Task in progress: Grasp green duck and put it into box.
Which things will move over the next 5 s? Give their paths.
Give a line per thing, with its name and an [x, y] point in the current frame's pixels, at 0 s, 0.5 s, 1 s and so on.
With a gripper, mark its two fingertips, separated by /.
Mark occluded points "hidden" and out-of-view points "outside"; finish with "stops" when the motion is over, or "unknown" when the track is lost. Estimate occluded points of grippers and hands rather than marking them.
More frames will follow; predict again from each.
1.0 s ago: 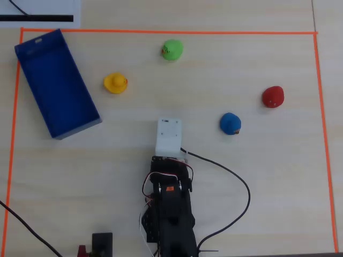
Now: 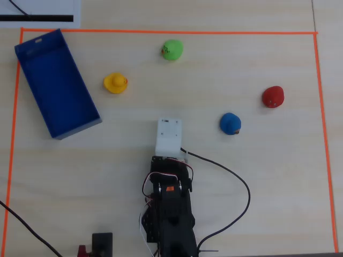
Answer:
gripper: [166, 158]/[164, 158] [166, 158]/[164, 158] [167, 159]/[167, 159] [176, 125]/[160, 121] [191, 62]/[169, 56] [171, 55]/[150, 51] [171, 41]/[151, 37] [185, 42]/[166, 37] [181, 52]/[166, 47] [178, 48]/[174, 46] [84, 72]/[78, 70]

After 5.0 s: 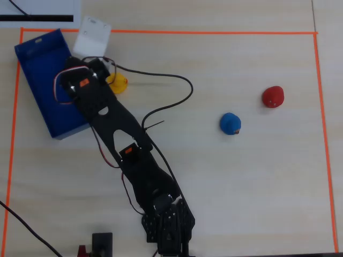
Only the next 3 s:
gripper: [84, 72]/[78, 70] [65, 99]/[60, 98] [80, 97]/[58, 90] [142, 50]/[142, 50] [174, 105]/[174, 105] [174, 138]/[174, 138] [175, 160]/[175, 160]

